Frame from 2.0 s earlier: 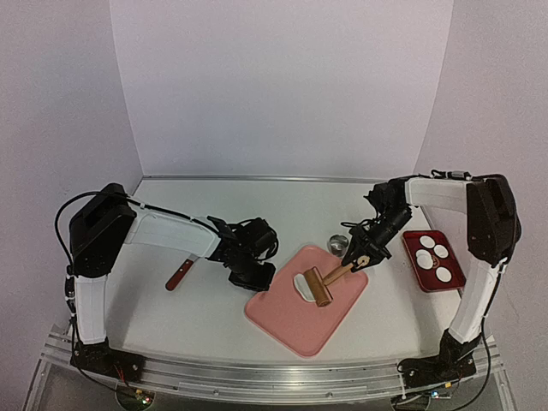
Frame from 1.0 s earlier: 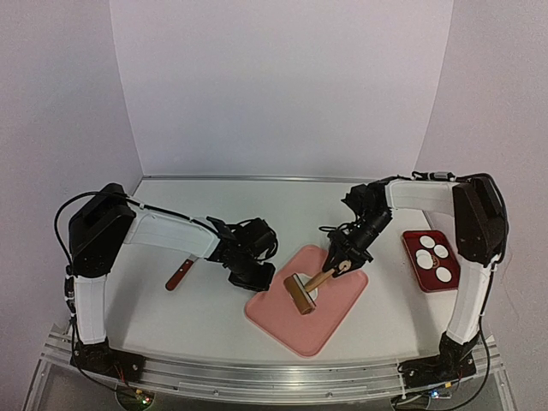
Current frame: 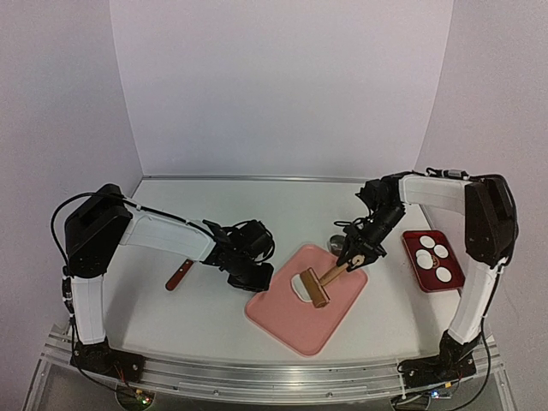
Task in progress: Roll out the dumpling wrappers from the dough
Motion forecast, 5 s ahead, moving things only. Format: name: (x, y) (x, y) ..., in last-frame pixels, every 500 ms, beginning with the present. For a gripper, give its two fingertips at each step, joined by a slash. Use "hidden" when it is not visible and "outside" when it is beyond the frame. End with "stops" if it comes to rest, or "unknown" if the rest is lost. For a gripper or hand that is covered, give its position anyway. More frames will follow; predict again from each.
white dough piece: (305, 287) (304, 287) (304, 287) (305, 285) (303, 286) (301, 285) (301, 287) (298, 284) (294, 289) (290, 294) (290, 294)
wooden dough roller: (328, 278) (317, 283) (321, 279) (327, 276) (322, 278) (311, 283) (306, 286) (322, 302) (321, 269) (316, 263) (312, 271)
left gripper: (265, 291)/(269, 286) (265, 291)/(269, 286) (265, 291)/(269, 286) (265, 291)/(269, 286) (265, 291)/(269, 286) (265, 291)/(268, 286) (265, 291)/(268, 286) (262, 291)/(266, 286) (261, 306)/(264, 302) (258, 307)/(262, 302) (260, 301)/(263, 296)
right gripper: (338, 265)/(348, 271) (326, 268)/(336, 275) (330, 265)/(341, 271) (336, 261)/(347, 269) (331, 262)/(342, 270) (319, 268)/(330, 275) (314, 271)/(325, 278) (329, 286)/(341, 290) (326, 254)/(338, 259) (321, 247)/(333, 254) (319, 256)/(330, 264)

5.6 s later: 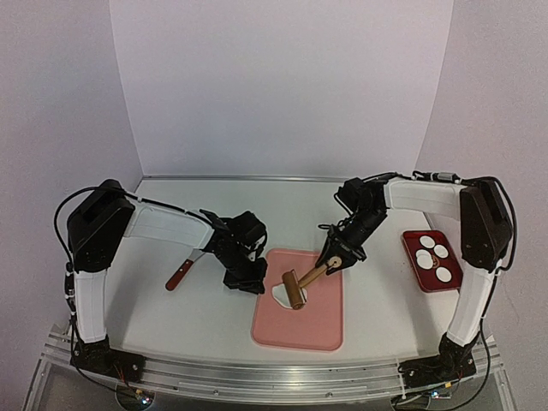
wooden dough roller: (307, 281) (299, 280) (294, 282) (304, 281) (295, 278) (298, 277) (302, 277) (305, 279) (306, 278) (317, 279) (305, 286)
right gripper: (317, 266)/(327, 275) (310, 266)/(320, 276) (304, 267)/(314, 276) (314, 266)/(325, 275) (303, 264)/(314, 273) (307, 263)/(318, 272) (311, 262)/(321, 272) (314, 265)/(325, 274) (314, 265)/(325, 273) (326, 266)/(337, 275) (314, 272)/(325, 280)

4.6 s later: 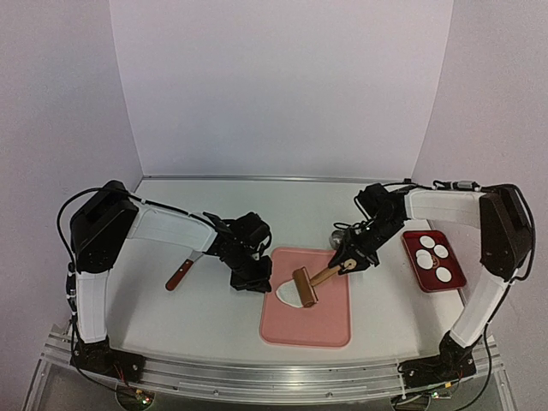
wooden dough roller: (319, 279) (301, 287) (312, 285) (309, 287) (300, 291) (303, 290) (293, 294) (319, 281) (334, 272) (344, 253) (371, 225)
left gripper: (269, 292)/(271, 289) (269, 293)/(271, 289) (268, 293)/(271, 289) (267, 293)/(269, 289) (265, 294)/(268, 289) (264, 294)/(266, 290) (262, 295)/(265, 290) (253, 295)/(256, 290) (251, 292)/(253, 287) (254, 274)/(257, 269) (230, 251)/(233, 247)
right gripper: (329, 266)/(339, 275) (310, 274)/(321, 281) (321, 272)/(332, 279) (319, 273)/(330, 280) (309, 276)/(320, 283) (312, 275)/(324, 283) (301, 278)/(313, 284) (326, 266)/(338, 272) (339, 257)/(351, 261) (348, 236)/(360, 241) (376, 211)/(387, 218)

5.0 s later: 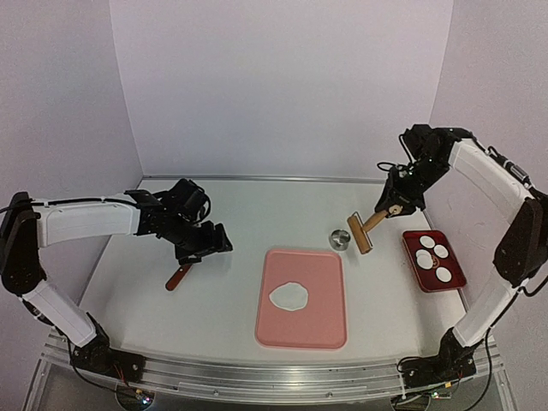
pink tray: (302, 297) (302, 297) (302, 297) (294, 298) (289, 299) stops
white dough piece: (289, 296) (289, 296) (289, 296) (280, 298) (276, 299) stops
wooden dough roller: (371, 225) (373, 247) (375, 271) (358, 276) (358, 280) (364, 283) stops
left gripper: (230, 251)/(233, 247) (223, 254)/(227, 250) (217, 258)/(220, 253) (219, 258)/(221, 254) (219, 255)/(222, 251) (222, 249)/(225, 244) (230, 239)/(233, 235) (241, 230)/(244, 226) (250, 221)/(253, 217) (250, 218)/(253, 215) (255, 220)/(254, 211)
right gripper: (376, 211)/(387, 218) (380, 233)/(390, 241) (384, 258)/(393, 267) (369, 263)/(381, 272) (374, 264)/(395, 272) (378, 248)/(399, 254) (357, 230)/(370, 236) (345, 230)/(355, 234) (345, 232)/(353, 235) (345, 237)/(348, 239) (339, 236)/(342, 239)

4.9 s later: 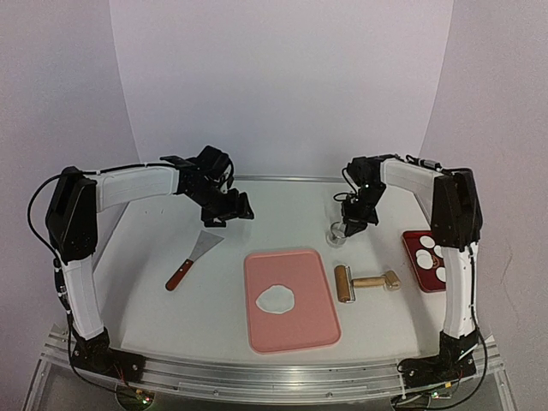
metal ring cutter: (337, 235) (295, 253) (270, 287) (272, 286) (273, 289) (273, 292) (274, 294) stops
left gripper: (252, 219)/(254, 216) (277, 223)/(253, 177) (253, 258)/(241, 206) (252, 268)/(240, 218) (255, 274)/(243, 225) (259, 278)/(248, 229) (261, 279)/(249, 230) (264, 281)/(252, 232) (265, 285)/(256, 238) (266, 290)/(260, 244) (266, 294)/(263, 248)
right gripper: (345, 234)/(348, 236) (302, 252)/(305, 255) (277, 285)/(281, 288) (279, 285)/(283, 288) (281, 287)/(284, 290) (282, 290)/(285, 293) (282, 292)/(286, 295) stops

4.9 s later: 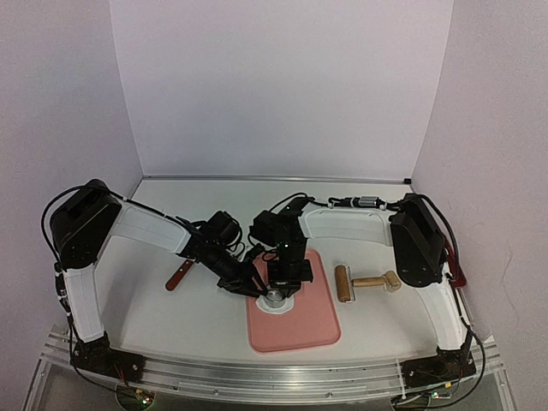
left gripper: (266, 294)/(263, 248) (266, 295)/(264, 249) (265, 297)/(265, 249) (266, 297)/(266, 250) (266, 297)/(265, 250) (264, 294)/(266, 247) (261, 287)/(264, 241) (256, 280)/(253, 232) (257, 290)/(258, 242) (260, 295)/(263, 248) (262, 302)/(265, 255)

